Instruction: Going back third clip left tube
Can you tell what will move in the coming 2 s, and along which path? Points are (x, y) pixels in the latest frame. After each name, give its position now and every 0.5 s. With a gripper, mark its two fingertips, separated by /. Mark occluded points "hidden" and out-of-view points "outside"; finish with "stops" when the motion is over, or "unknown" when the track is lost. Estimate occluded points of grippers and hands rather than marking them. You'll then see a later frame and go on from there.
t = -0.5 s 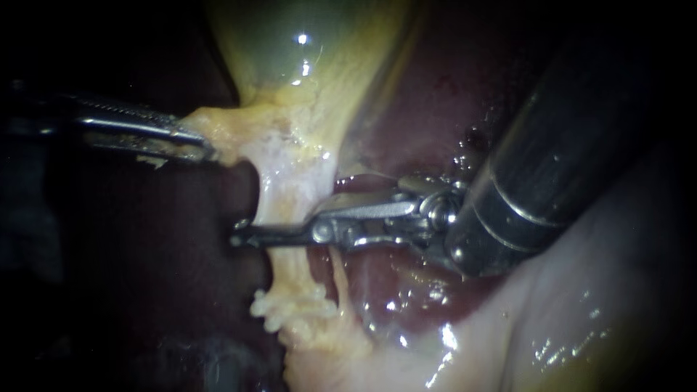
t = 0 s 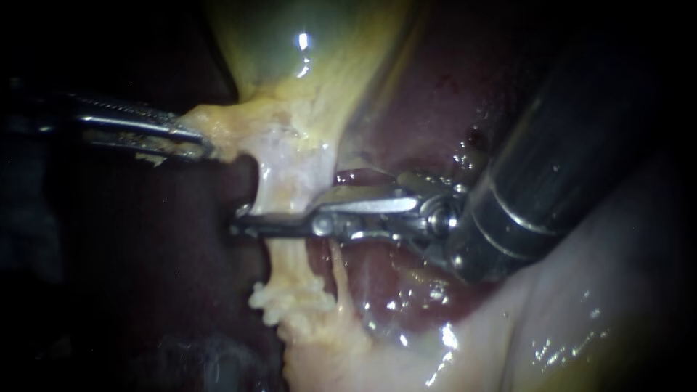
right gripper: (240, 215)/(232, 230) (255, 199)/(230, 238) (323, 194)/(271, 249) (358, 181)/(356, 249) (406, 177)/(405, 248)

